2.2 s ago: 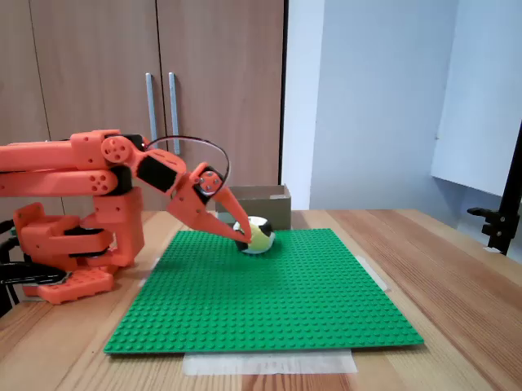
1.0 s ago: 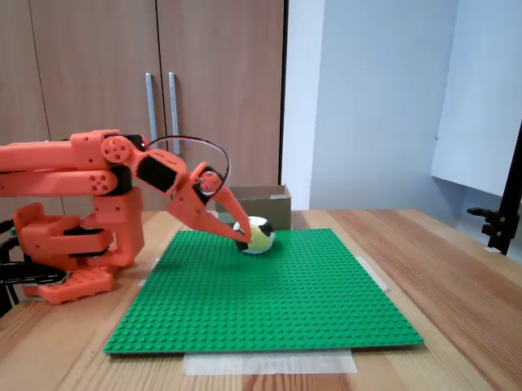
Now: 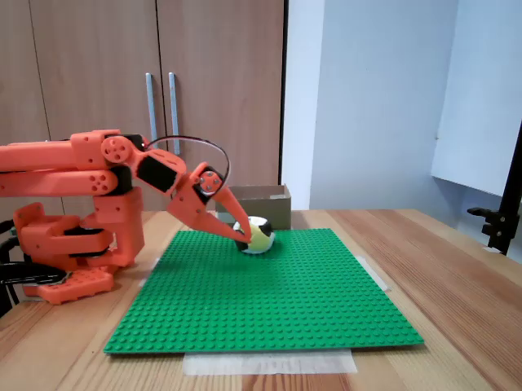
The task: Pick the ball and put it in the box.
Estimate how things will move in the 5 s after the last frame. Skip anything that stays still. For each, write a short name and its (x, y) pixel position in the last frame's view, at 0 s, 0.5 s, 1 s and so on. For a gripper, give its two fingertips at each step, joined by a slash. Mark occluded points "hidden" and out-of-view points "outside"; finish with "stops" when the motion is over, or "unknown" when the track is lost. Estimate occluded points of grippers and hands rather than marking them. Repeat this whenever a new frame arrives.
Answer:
gripper: (247, 257)/(247, 257) (247, 257)/(247, 257) (247, 251)/(247, 251) (249, 231)/(249, 231) (257, 210)/(257, 210) (262, 198)/(262, 198) (253, 196)/(255, 195) (239, 214)/(270, 208) (234, 231)/(272, 224) (239, 235)/(276, 226) (242, 236)/(276, 226)

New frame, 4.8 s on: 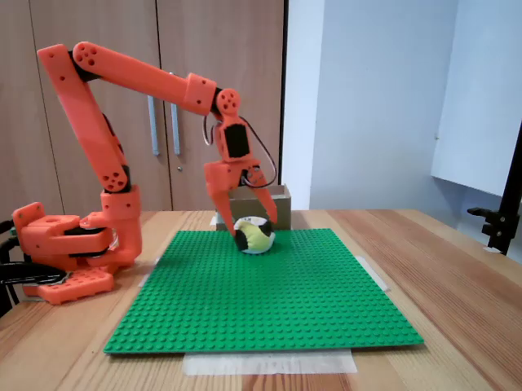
yellow, black and white ball: (254, 235) (254, 235) (254, 235) (254, 235) (253, 234) (244, 231) (259, 205) (268, 160) (259, 159) (251, 158) (253, 164)
gripper: (242, 236)/(277, 226) (241, 237)/(274, 226) (242, 238)/(269, 229) (244, 238)/(267, 230) (247, 236)/(256, 233) (248, 229)/(252, 228) (263, 204)/(266, 203) (271, 158)/(274, 156) (250, 140)/(253, 138) (249, 144)/(251, 142) (254, 161)/(256, 159)

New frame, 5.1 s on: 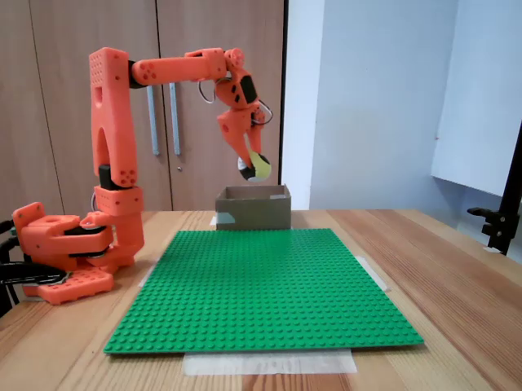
yellow, black and white ball: (254, 166) (258, 172) (255, 174) (253, 186) (251, 197) (250, 209) stops
gripper: (256, 164)/(258, 163) (259, 169)/(261, 168) (257, 172)/(259, 171) (254, 174)/(257, 172) (251, 178)/(258, 173) (257, 142)/(257, 141) (283, 133)/(283, 133) (293, 144)/(293, 144) (277, 174)/(277, 174) (261, 210)/(261, 210) (251, 232)/(251, 232)

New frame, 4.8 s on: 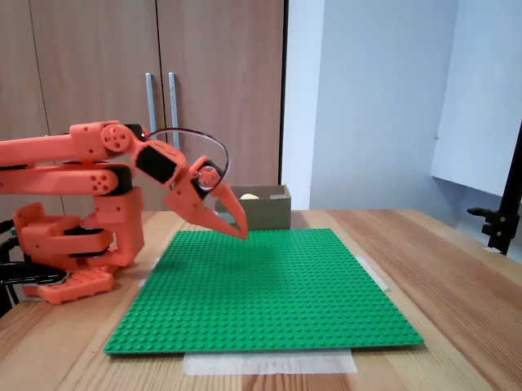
gripper: (254, 227)/(254, 227) (247, 243)/(247, 243) (240, 260)/(240, 260) (241, 262)/(241, 262) stops

